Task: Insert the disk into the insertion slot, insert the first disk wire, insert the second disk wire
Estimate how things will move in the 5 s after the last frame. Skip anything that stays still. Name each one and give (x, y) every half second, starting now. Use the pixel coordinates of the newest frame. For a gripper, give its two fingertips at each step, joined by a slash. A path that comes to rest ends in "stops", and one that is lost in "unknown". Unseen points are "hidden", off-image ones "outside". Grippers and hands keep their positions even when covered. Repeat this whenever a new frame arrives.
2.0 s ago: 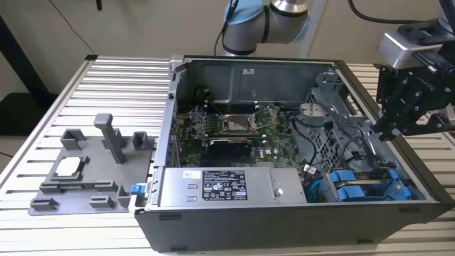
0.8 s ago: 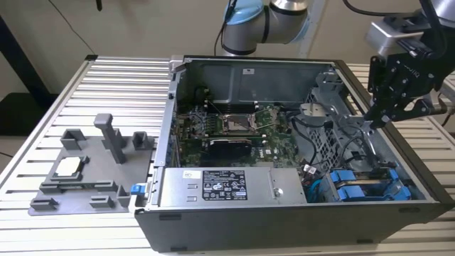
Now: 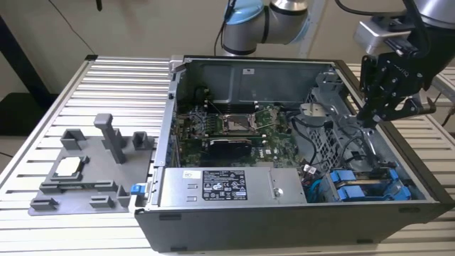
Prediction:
gripper: (362, 118)/(367, 125) (355, 118)/(360, 125) (349, 118)/(353, 125) (345, 117)/(349, 124) (343, 117)/(348, 124) (343, 116)/(347, 123) (344, 112)/(349, 119) (345, 110)/(349, 117) (344, 110)/(349, 117) (341, 110)/(346, 117) (337, 111)/(342, 118)

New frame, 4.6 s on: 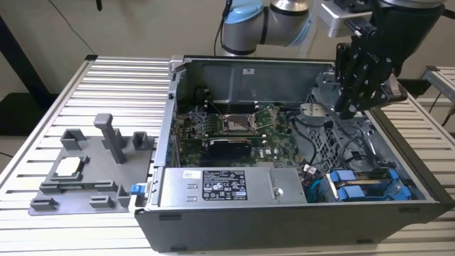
gripper: (340, 110)/(345, 117) (336, 111)/(341, 118) (334, 112)/(339, 119) (334, 114)/(338, 120) (329, 115)/(334, 122) (326, 118)/(331, 124) (324, 119)/(329, 125) (323, 121)/(328, 127) (322, 123)/(327, 129) stops

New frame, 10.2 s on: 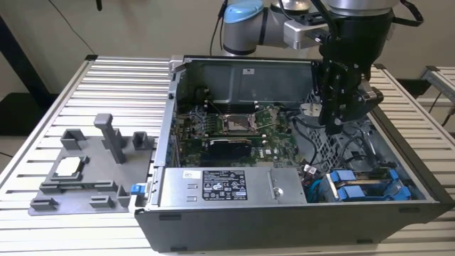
black disk cable: (306, 135) (307, 136) (307, 136) (308, 136) (310, 137) (312, 138) (315, 138) (318, 140) (322, 142) (326, 144) (330, 146)
gripper: (326, 124)/(334, 133) (326, 124)/(334, 133) (327, 126)/(333, 131) (328, 126)/(333, 131) (330, 128)/(332, 130) (333, 131)/(335, 133) (338, 136)/(340, 138) (343, 142)/(345, 144) (349, 148)/(351, 151) (355, 154)/(357, 157) (362, 161)/(365, 164)

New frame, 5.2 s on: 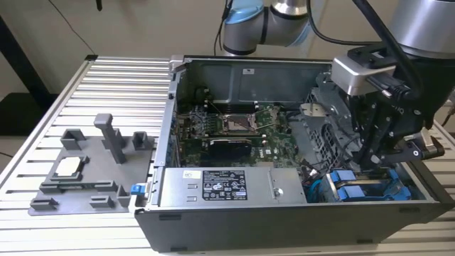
gripper: (365, 164)/(368, 167) (370, 168)/(373, 171) (367, 163)/(370, 167) (362, 155)/(364, 158) (360, 154)/(362, 157) (360, 154)/(362, 157) (365, 154)/(367, 157) (367, 154)/(369, 158) (367, 156)/(369, 159) (367, 159)/(369, 162) (369, 161)/(371, 165)

